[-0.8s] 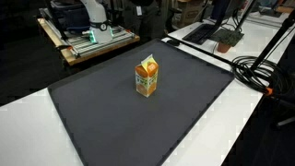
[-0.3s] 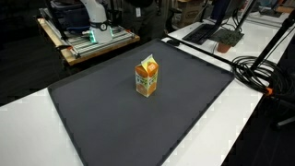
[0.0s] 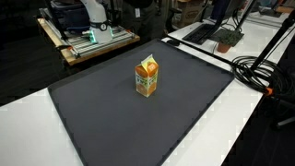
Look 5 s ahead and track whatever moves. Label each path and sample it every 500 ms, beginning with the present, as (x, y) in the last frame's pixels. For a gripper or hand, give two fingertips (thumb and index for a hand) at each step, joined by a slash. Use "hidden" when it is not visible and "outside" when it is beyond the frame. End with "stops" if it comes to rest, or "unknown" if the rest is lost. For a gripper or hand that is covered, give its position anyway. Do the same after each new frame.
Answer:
gripper: outside outside outside/(142, 4) outside/(141, 11) (143, 4)/(142, 15) (143, 17)/(139, 24) (146, 34)/(136, 36) (148, 50)/(137, 47) (153, 58)/(141, 53) (160, 71)/(147, 64) (158, 82)/(145, 73)

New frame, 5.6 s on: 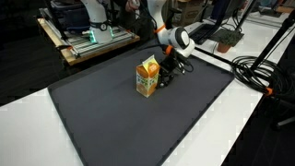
orange juice carton: (147, 77) (148, 78) (150, 71) (150, 66) (150, 65) (150, 65) (149, 66) (148, 70) (148, 74) (149, 76) (147, 77)
human hand: (136, 3)/(138, 8) outside outside outside outside outside (135, 0)/(137, 2) (135, 1)/(137, 3) outside outside outside
gripper: (156, 88)/(144, 79) (155, 89)/(144, 80) (158, 83)/(147, 76) (158, 77)/(147, 70) (158, 77)/(147, 70) (158, 77)/(147, 70) (158, 77)/(147, 71) (156, 81)/(145, 74) (155, 85)/(145, 78) (157, 87)/(144, 78) (158, 78)/(145, 70)

